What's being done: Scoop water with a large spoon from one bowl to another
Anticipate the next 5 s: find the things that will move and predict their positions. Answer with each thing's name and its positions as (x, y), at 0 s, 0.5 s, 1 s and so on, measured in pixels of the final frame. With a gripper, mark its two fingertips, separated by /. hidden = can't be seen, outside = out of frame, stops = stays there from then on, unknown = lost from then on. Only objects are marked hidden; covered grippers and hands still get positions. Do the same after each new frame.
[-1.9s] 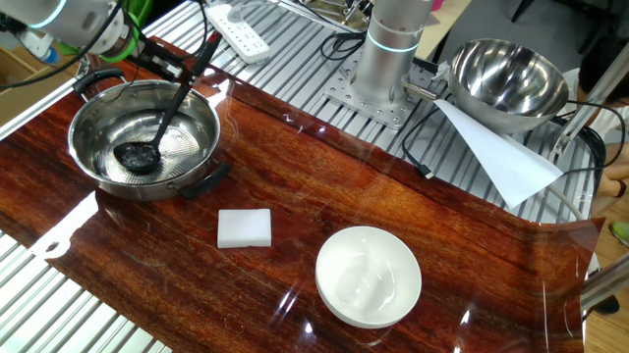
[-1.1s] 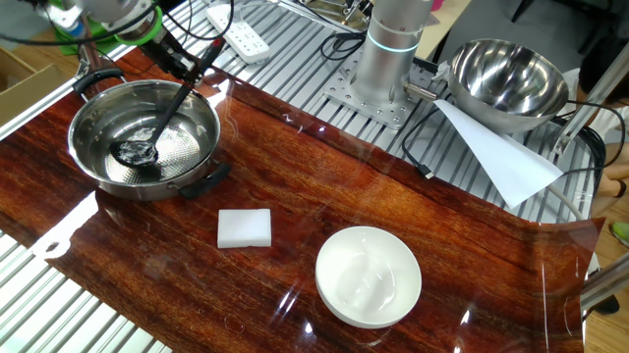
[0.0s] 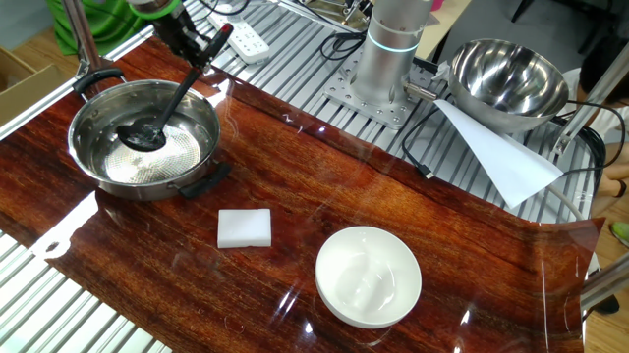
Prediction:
black ladle with red accents: (171, 101) (176, 97) (173, 97) (177, 95) (180, 92) (183, 89) (186, 86) (187, 84) (188, 82) (193, 81) (202, 82)
black robot gripper: (197, 67)/(204, 65) (202, 65)/(210, 62) (198, 63)/(205, 59) (199, 60)/(207, 56) (201, 57)/(208, 53) (205, 52)/(212, 49) (209, 48)/(216, 45) (210, 47)/(217, 43) (211, 45)/(218, 41) (214, 45)/(221, 41) (225, 47)/(232, 44)

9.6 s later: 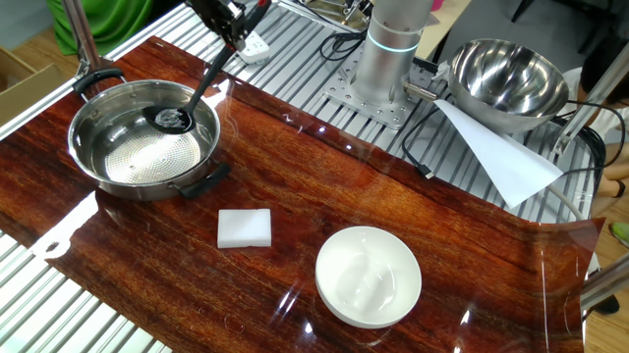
black ladle with red accents: (201, 79) (201, 79) (201, 79) (202, 80) (202, 83) (202, 86) (202, 89) (195, 97) (189, 108) (184, 116) (177, 127)
black robot gripper: (230, 46)/(239, 44) (230, 46)/(239, 44) (231, 46)/(240, 44) (231, 46)/(240, 44) (231, 47)/(240, 46) (231, 49)/(240, 47) (230, 50)/(240, 48) (221, 59)/(231, 57) (217, 72)/(227, 70) (212, 79)/(222, 77) (206, 89)/(216, 87)

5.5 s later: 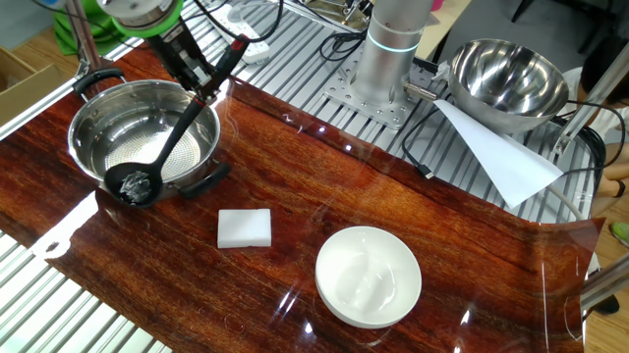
black ladle with red accents: (171, 137) (172, 138) (174, 141) (175, 143) (177, 144) (180, 145) (181, 147) (184, 149) (185, 149) (189, 149) (197, 153)

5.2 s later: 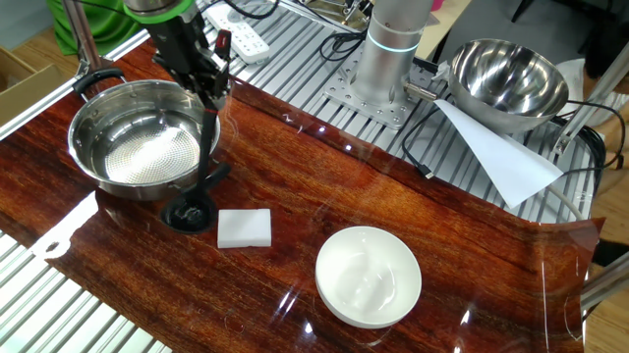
black ladle with red accents: (200, 154) (218, 152) (240, 150) (256, 147) (270, 146) (292, 144) (312, 142) (326, 140) (343, 146) (359, 151) (366, 157)
black robot gripper: (207, 107)/(218, 105) (222, 106)/(233, 105) (241, 105)/(252, 104) (256, 105)/(267, 104) (271, 103)/(282, 103) (293, 100)/(304, 100) (314, 97)/(325, 98) (331, 95)/(342, 96) (350, 100)/(361, 101) (370, 105)/(380, 107) (378, 112)/(389, 114)

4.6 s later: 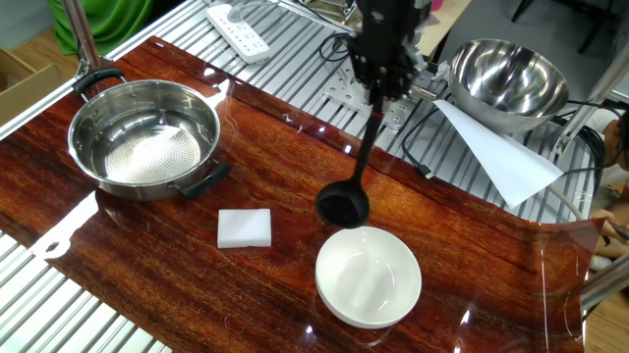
black ladle with red accents: (363, 152) (367, 158) (371, 165) (372, 165) (373, 167) (374, 168) (376, 168) (377, 169) (377, 170) (377, 171) (376, 180)
black robot gripper: (374, 106)/(384, 108) (379, 113)/(390, 116) (385, 121)/(396, 124) (385, 121)/(396, 124) (385, 121)/(396, 124) (385, 121)/(396, 124) (385, 120)/(396, 123) (385, 120)/(396, 123) (385, 121)/(396, 123) (385, 123)/(396, 125) (387, 131)/(397, 134)

